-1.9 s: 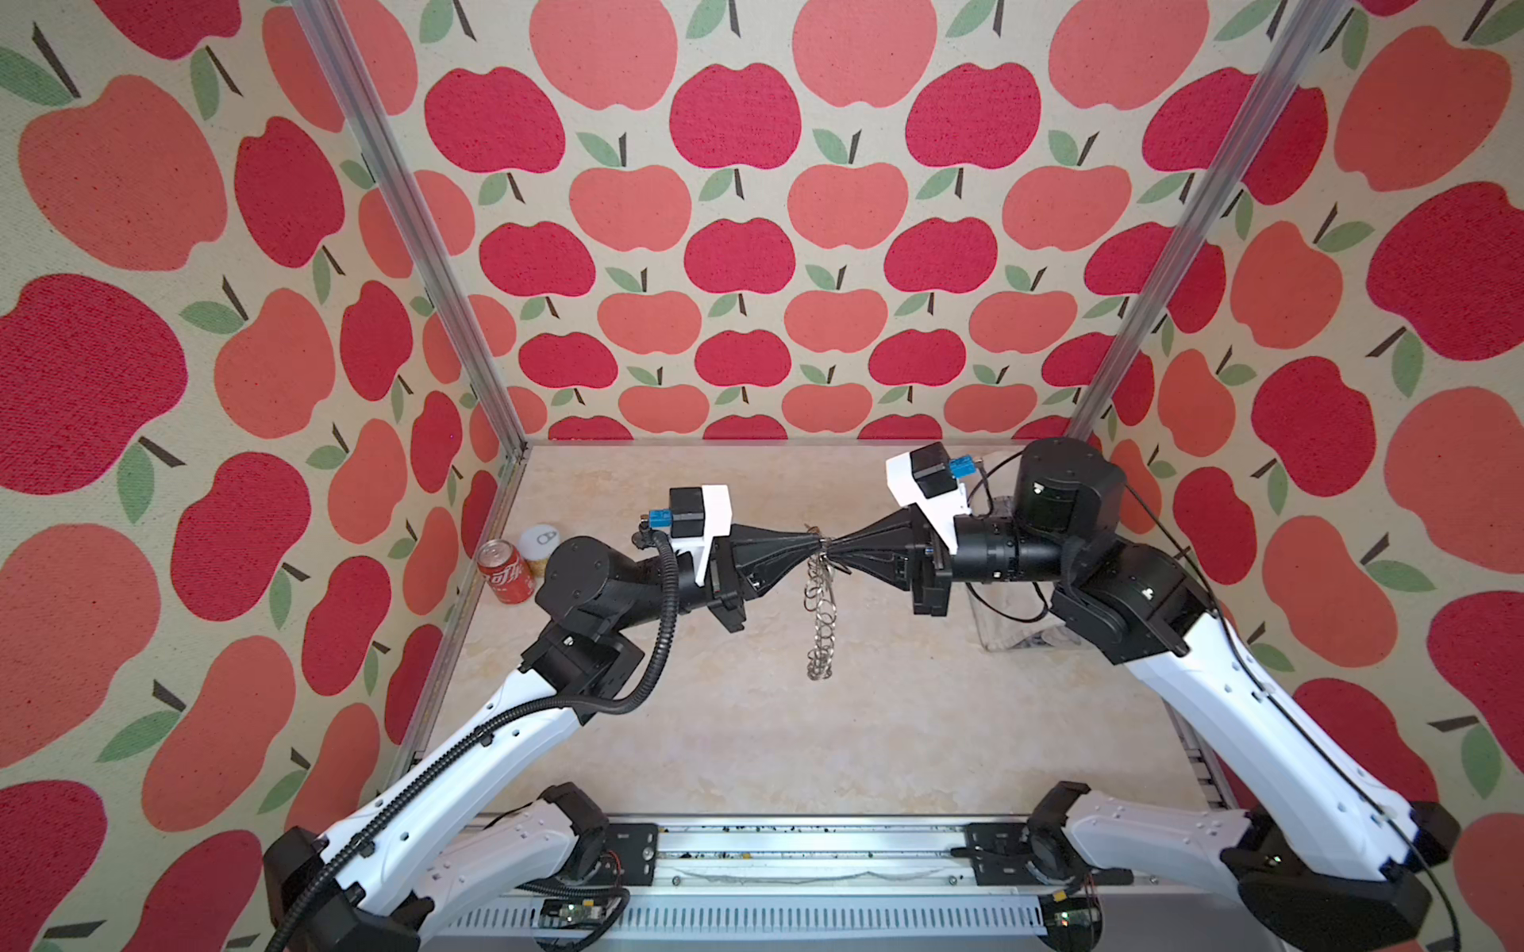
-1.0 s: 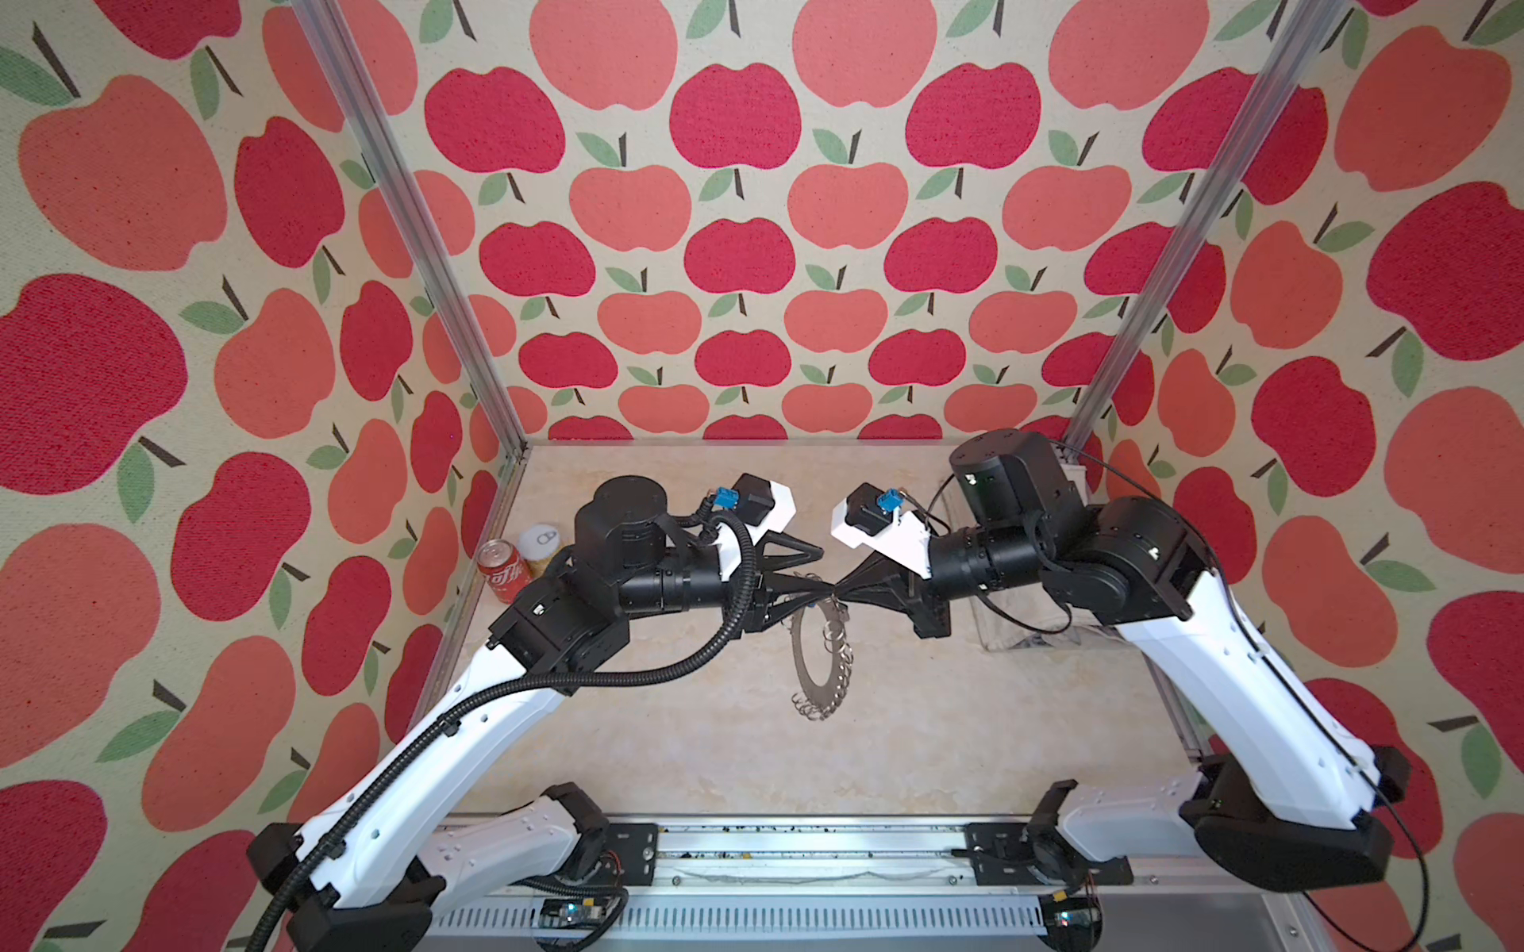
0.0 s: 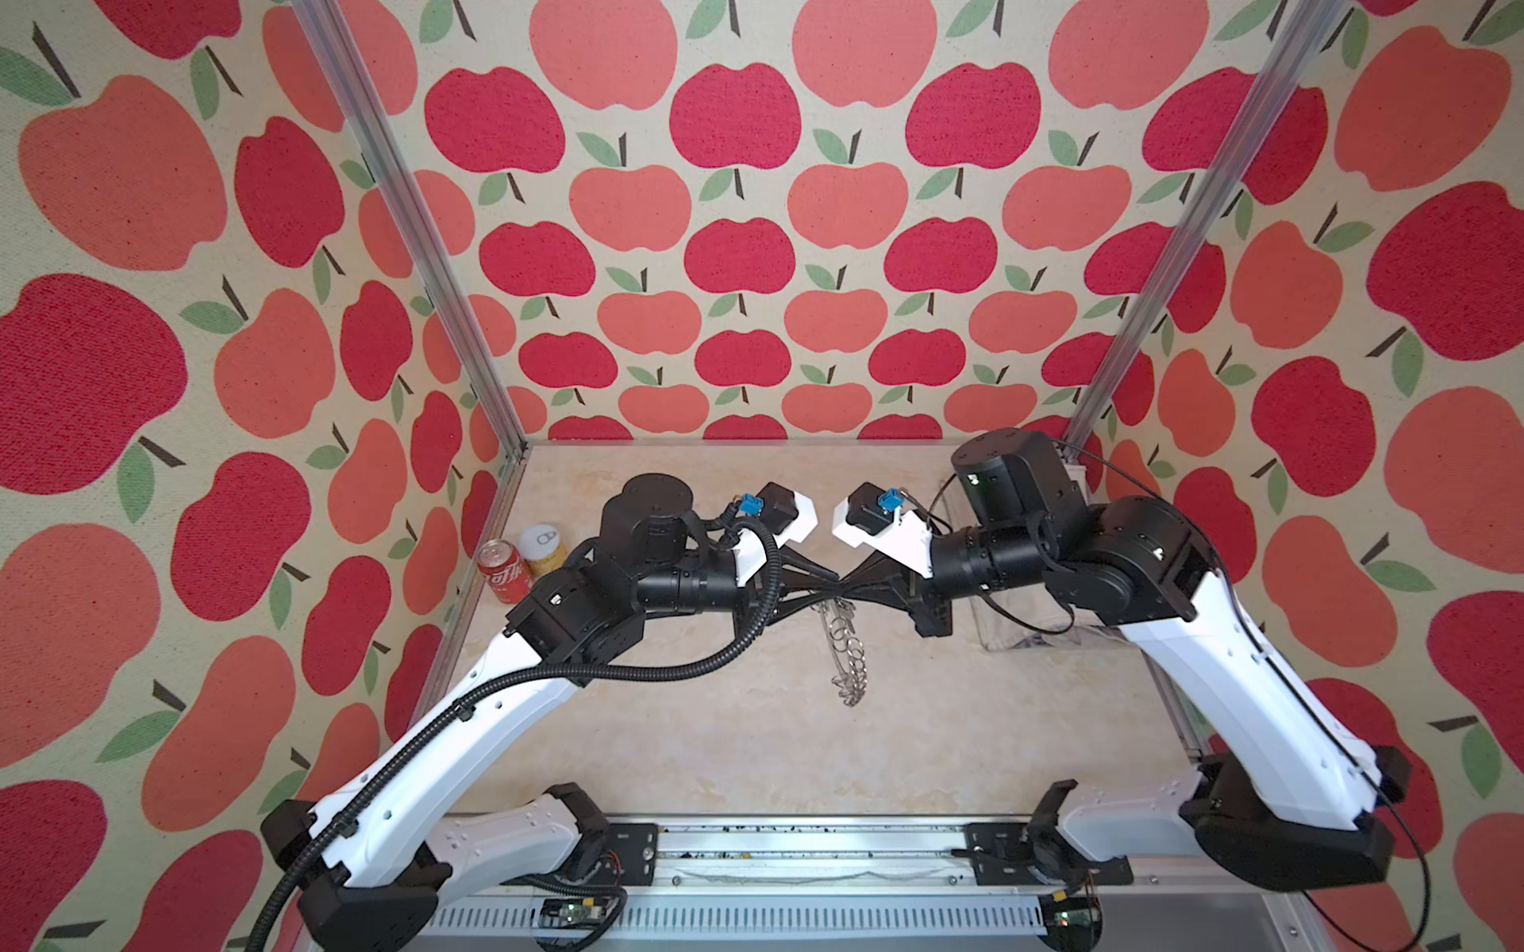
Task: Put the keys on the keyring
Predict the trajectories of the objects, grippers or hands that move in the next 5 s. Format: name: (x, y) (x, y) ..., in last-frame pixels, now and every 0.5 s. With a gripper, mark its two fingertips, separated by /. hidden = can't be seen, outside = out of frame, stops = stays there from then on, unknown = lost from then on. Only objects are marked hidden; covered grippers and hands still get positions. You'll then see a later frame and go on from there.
large metal keyring disc: (843, 643) (830, 643) (825, 631) (824, 617) (824, 608) (814, 613) (802, 621) (791, 599) (799, 598) (807, 608) (786, 605)
key with black tag: (845, 614) (844, 613) (837, 606) (836, 587) (834, 579) (827, 578) (818, 578) stops
left gripper: (841, 576)/(836, 593) (839, 579)/(837, 586) (832, 571)/(832, 578) (833, 550)/(833, 557) (833, 543)/(833, 550) (831, 542)/(831, 549) (828, 541)/(828, 548) (817, 538)/(817, 546) stops
right gripper: (836, 585)/(836, 593) (838, 583)/(838, 594) (850, 571)/(848, 599) (843, 561)/(841, 592) (839, 555)/(840, 581) (833, 557)/(838, 584) (826, 560)/(835, 592) (845, 551)/(842, 586) (835, 543)/(831, 569) (823, 543)/(822, 562) (819, 545)/(819, 562)

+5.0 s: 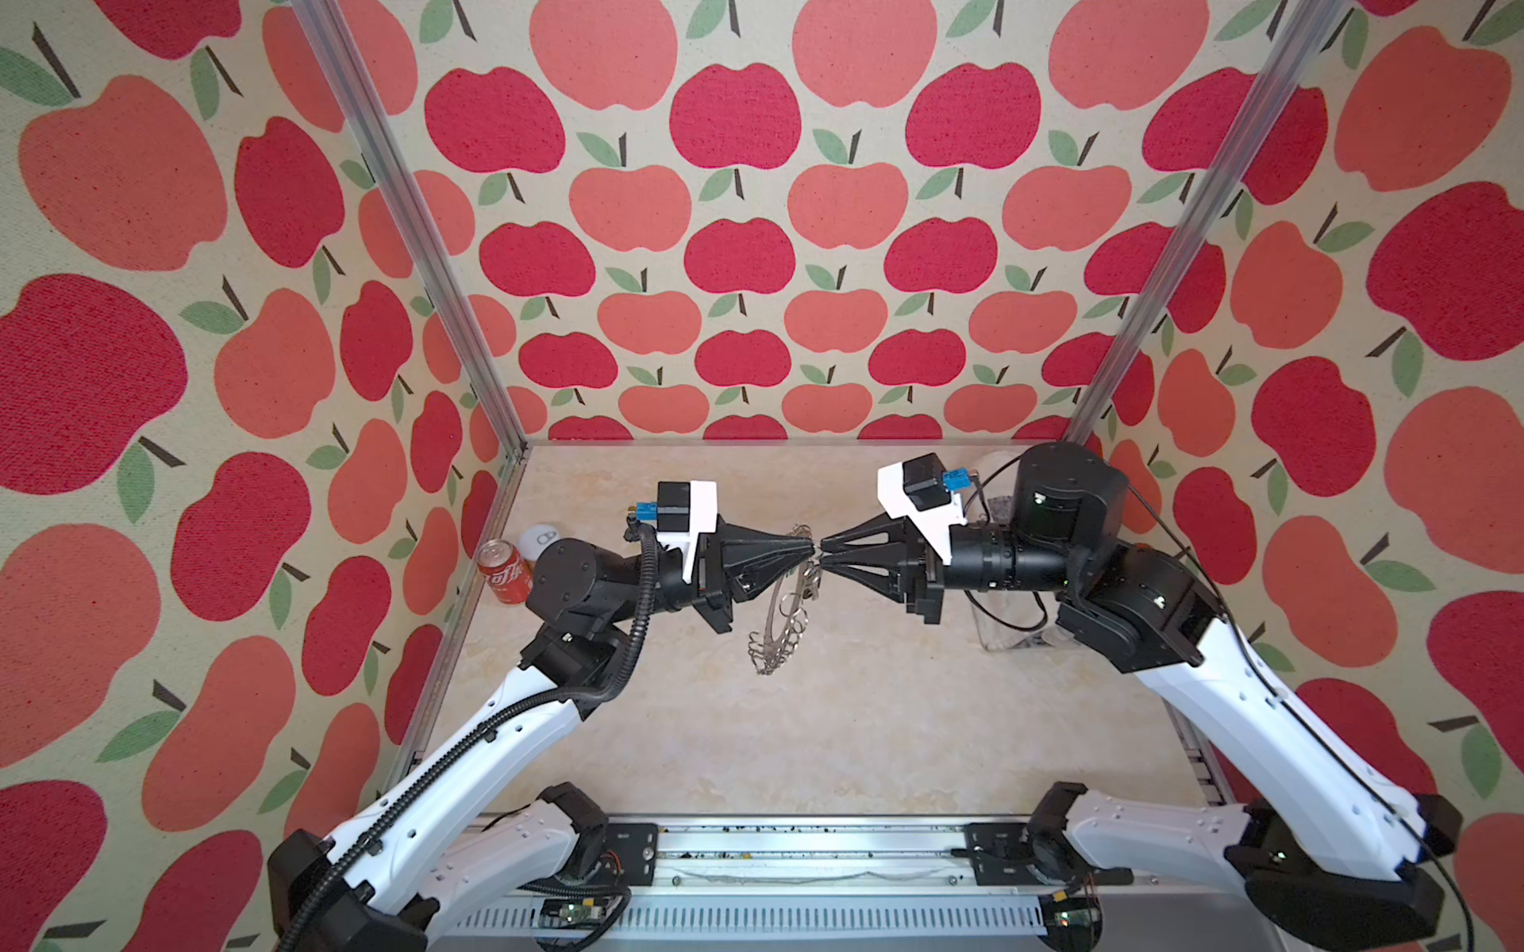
large metal keyring disc: (786, 605) (804, 606) (815, 612) (816, 624) (830, 626) (828, 630) (824, 629) (822, 629) (814, 626) (810, 618) (813, 607)
key with black tag: (810, 578) (811, 578) (814, 581) (818, 589) (827, 594) (833, 597) (836, 597) (836, 598) (826, 595) (822, 585) (823, 581)
left gripper: (814, 543)/(814, 550) (816, 544)/(816, 551) (816, 543)/(817, 556) (815, 539)/(819, 565) (820, 542)/(827, 574) (823, 554)/(831, 580) (828, 562)/(831, 577) (830, 567)/(830, 574) (824, 564)/(824, 571) (820, 551)/(820, 558) (821, 541)/(821, 548)
right gripper: (819, 545)/(819, 562) (818, 548)/(818, 559) (818, 553)/(818, 560) (821, 560)/(821, 567) (825, 562)/(825, 569) (830, 565)/(830, 573) (831, 568)/(831, 575) (833, 563)/(832, 579) (843, 556)/(841, 586) (848, 540)/(844, 566) (839, 532)/(837, 553)

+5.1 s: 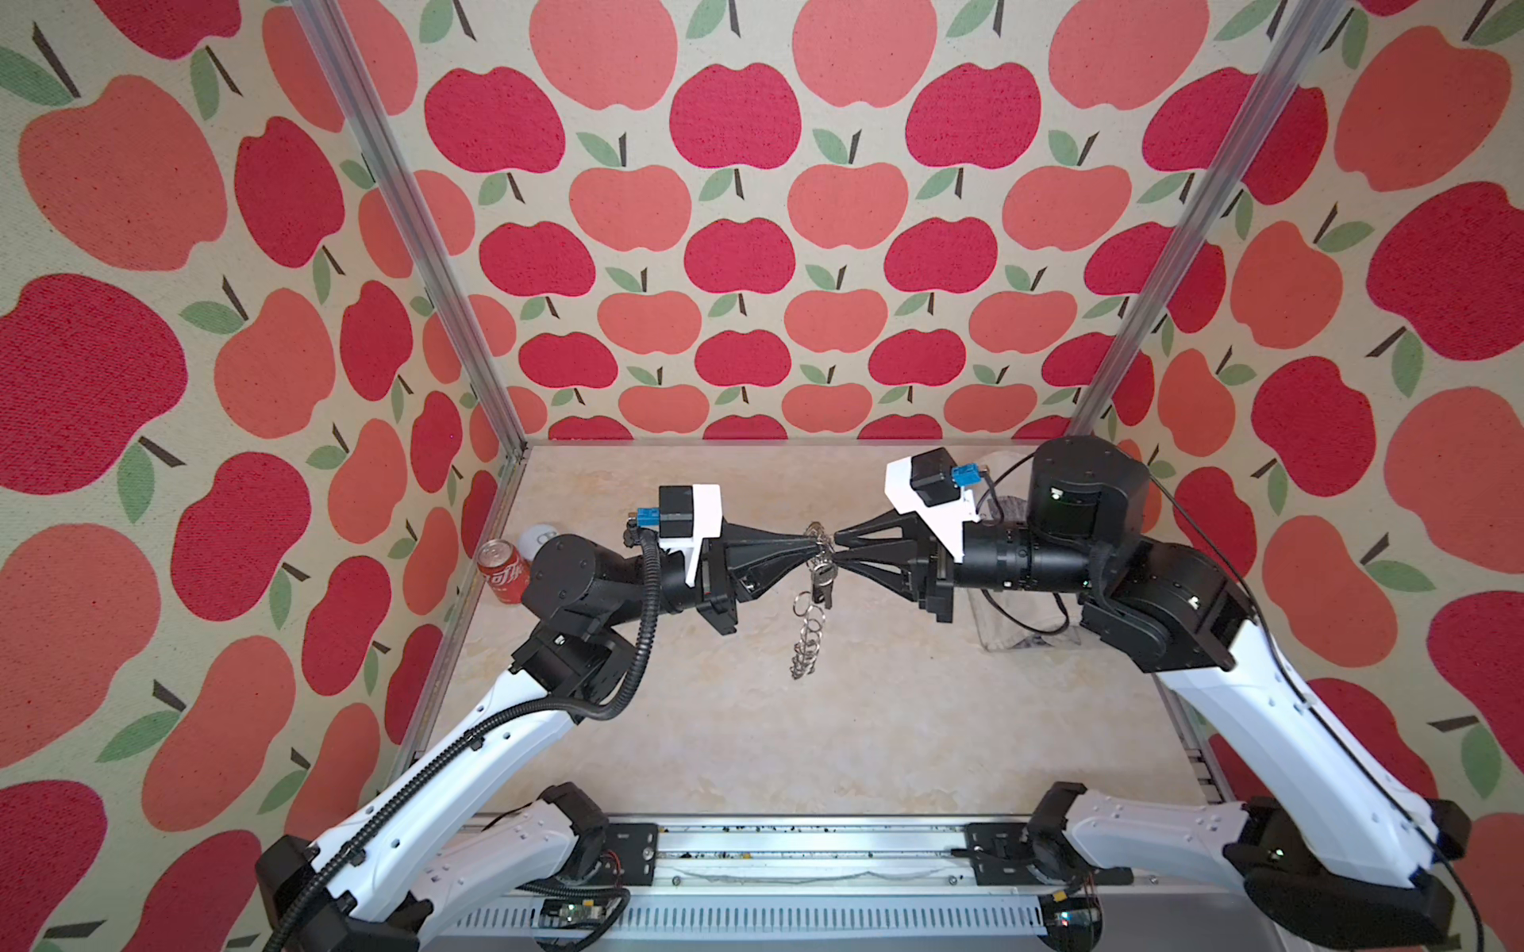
large metal keyring disc: (814, 602) (798, 609) (781, 593) (796, 606) (800, 612) (800, 612) (810, 605) (819, 614) (822, 625) stops
key with blue tag: hidden (836, 583) (822, 576) hidden (843, 587) (845, 583) (836, 574) hidden hidden (853, 607) (856, 607)
left gripper: (822, 540)/(822, 547) (822, 540)/(822, 547) (819, 540)/(819, 547) (821, 540)/(821, 547) (819, 540)/(819, 547) (819, 540)/(819, 547) (814, 538)/(814, 545) (814, 538)/(819, 555) (809, 531)/(820, 572) (824, 561)/(831, 587) (830, 570)/(835, 588)
right gripper: (833, 535)/(833, 557) (831, 543)/(831, 569) (814, 555)/(814, 562) (821, 551)/(823, 571) (826, 546)/(828, 571) (824, 538)/(824, 557) (814, 545)/(814, 552) (819, 550)/(819, 557) (830, 567)/(830, 574) (835, 576)/(835, 584) (836, 578)/(836, 585)

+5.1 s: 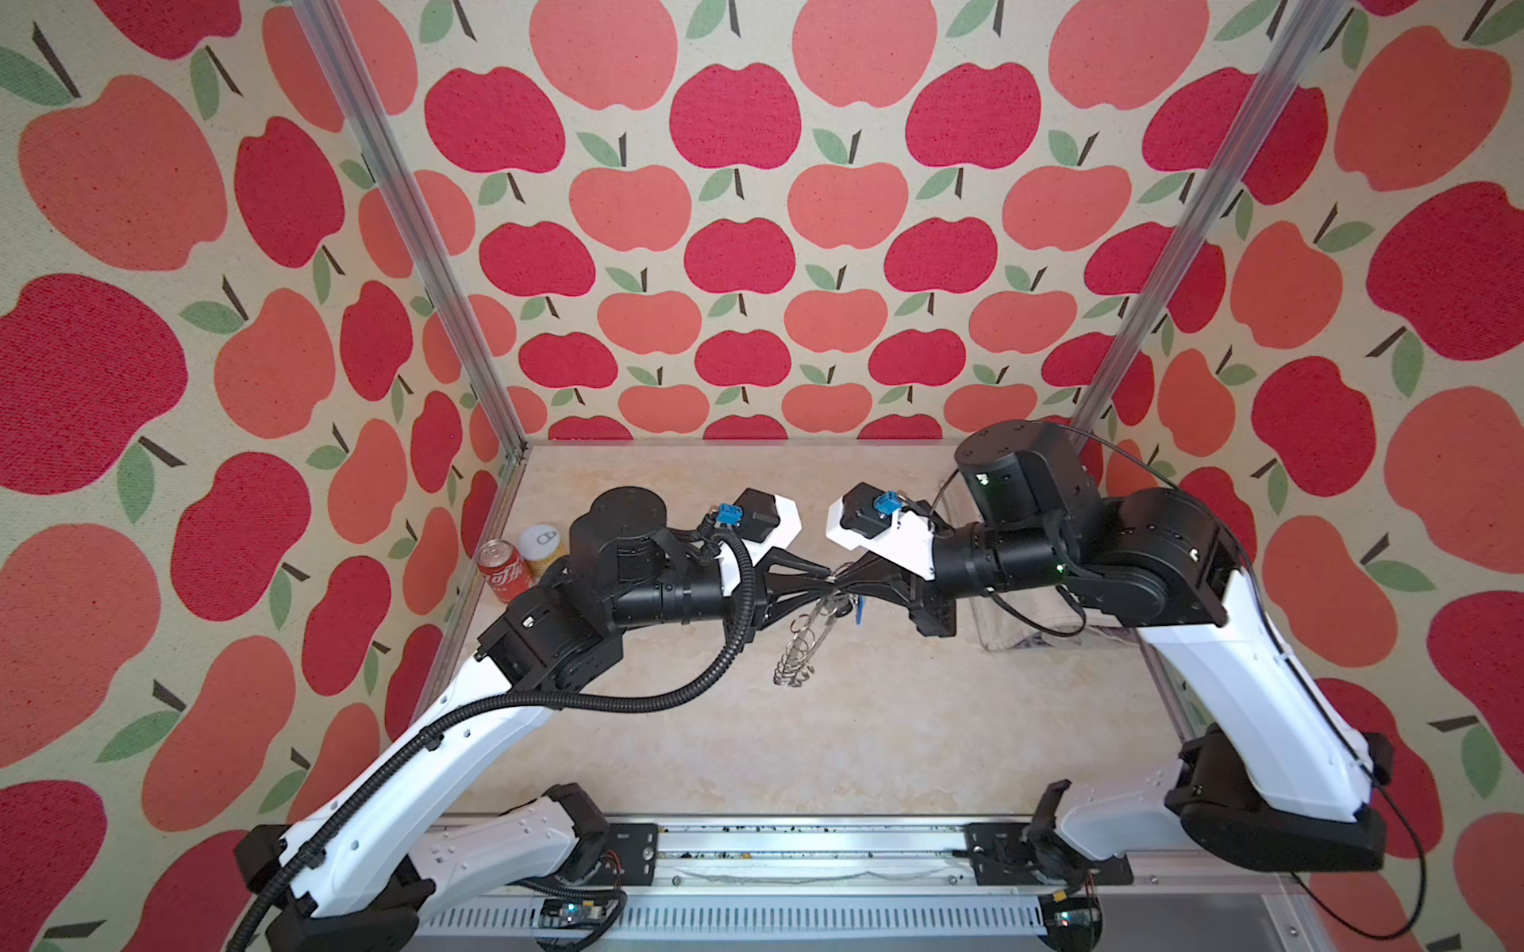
key with blue tag: (857, 607) (850, 609) (838, 609) (831, 602) (829, 604) (832, 601) (830, 603) (838, 607) (843, 609) (847, 603) (834, 580)
key with black tag: (843, 605) (836, 607) (834, 609) (841, 609) (843, 609) (840, 606) (837, 610) (833, 612) (833, 612) (833, 603) (820, 577)
left gripper: (831, 571)/(836, 588) (838, 576)/(838, 583) (841, 576)/(841, 583) (840, 575)/(841, 583) (838, 569)/(841, 588) (837, 570)/(840, 587) (836, 569)/(838, 585) (836, 569)/(838, 583) (841, 576)/(841, 583) (832, 570)/(832, 577) (820, 546)/(820, 554)

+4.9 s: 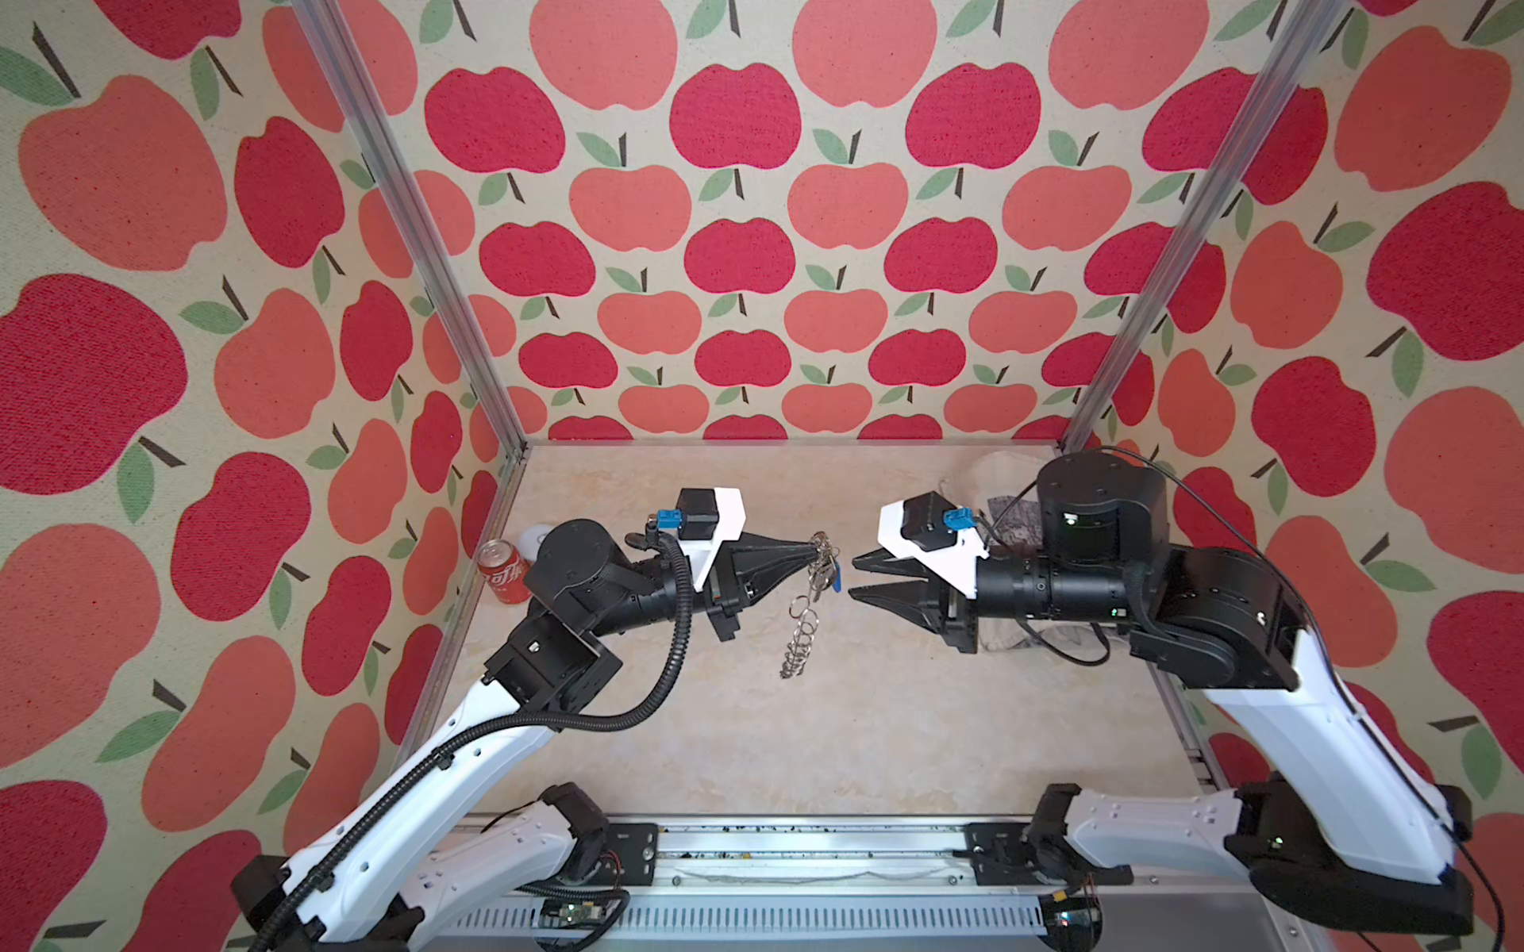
right gripper: (853, 562)/(850, 593) (831, 545)/(831, 559) (822, 548)/(822, 568) (816, 560)/(814, 594) (815, 561)/(812, 586) (821, 558)/(821, 575) (833, 550)/(833, 561) stops

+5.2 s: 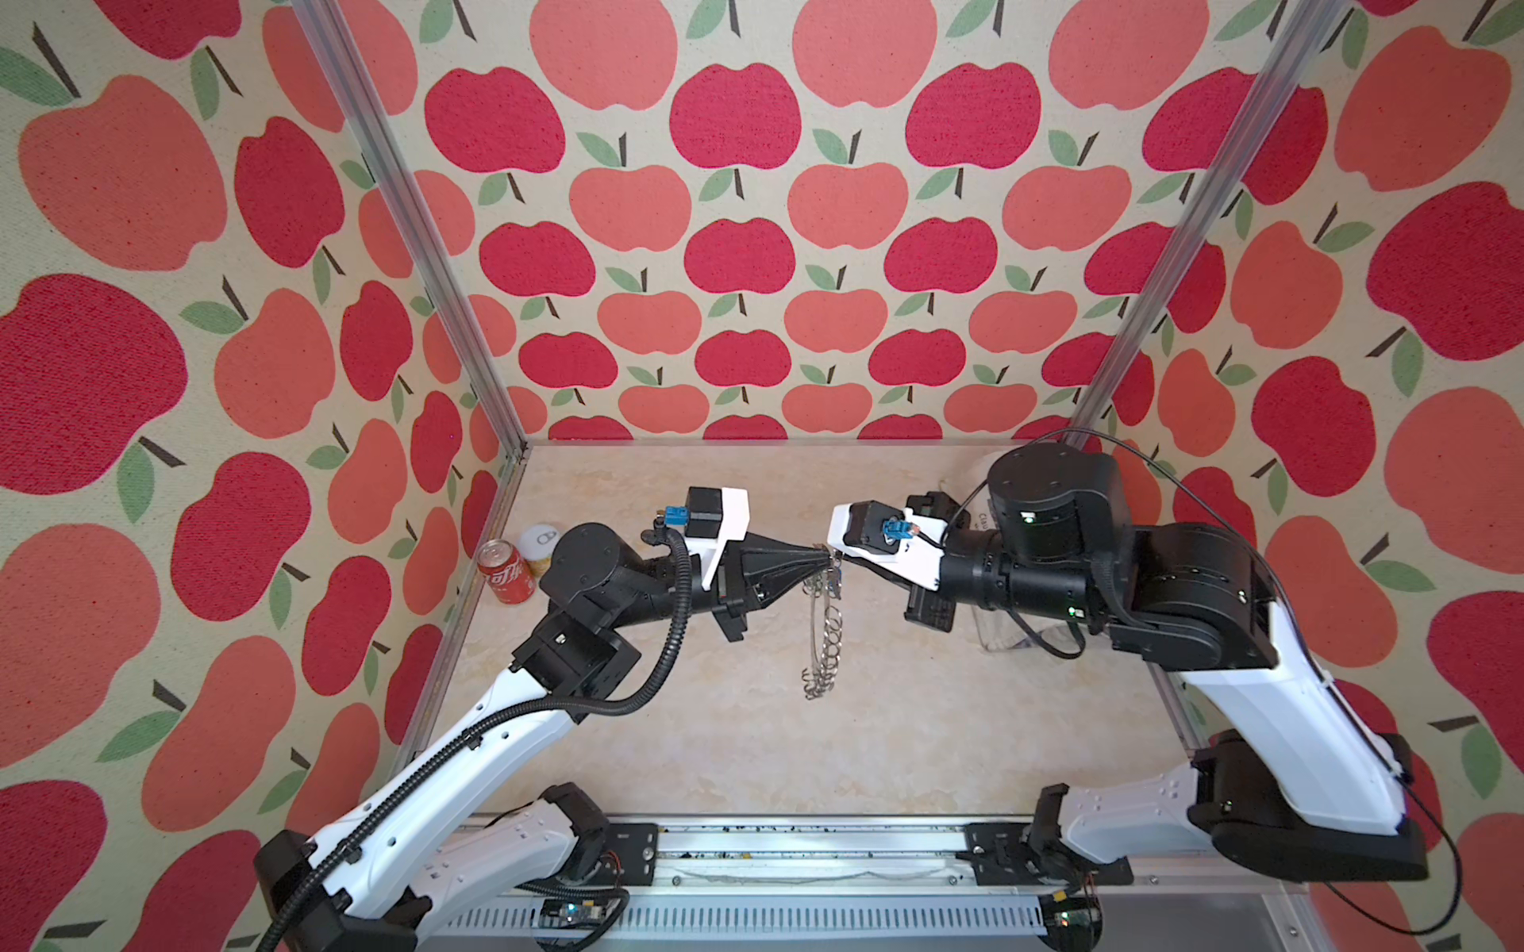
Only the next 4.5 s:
large metal keyring disc: (824, 624) (809, 615) (794, 606) (779, 597) (726, 602) (767, 652) (793, 683) stops
key with blue tag: (833, 583) (825, 584) (816, 585) (807, 585) (771, 614) (814, 659) hidden (857, 666) stops
key with black tag: (824, 585) (821, 586) (819, 587) (817, 588) (764, 619) hidden (860, 704) stops
left gripper: (831, 555)/(831, 562) (775, 558)/(795, 576) (718, 561)/(760, 590) (662, 564)/(724, 605) (648, 574)/(712, 614) (648, 574)/(712, 614) (655, 574)/(717, 612) (650, 571)/(714, 595) (637, 574)/(683, 586) (611, 572)/(653, 574)
right gripper: (836, 547)/(836, 557) (824, 552)/(825, 561) (812, 557)/(815, 565) (800, 562)/(805, 569) (755, 590)/(762, 595) (807, 643)/(814, 650) (838, 681)/(853, 704) (874, 664)/(893, 697) (912, 604)/(925, 637) (953, 577)/(960, 613)

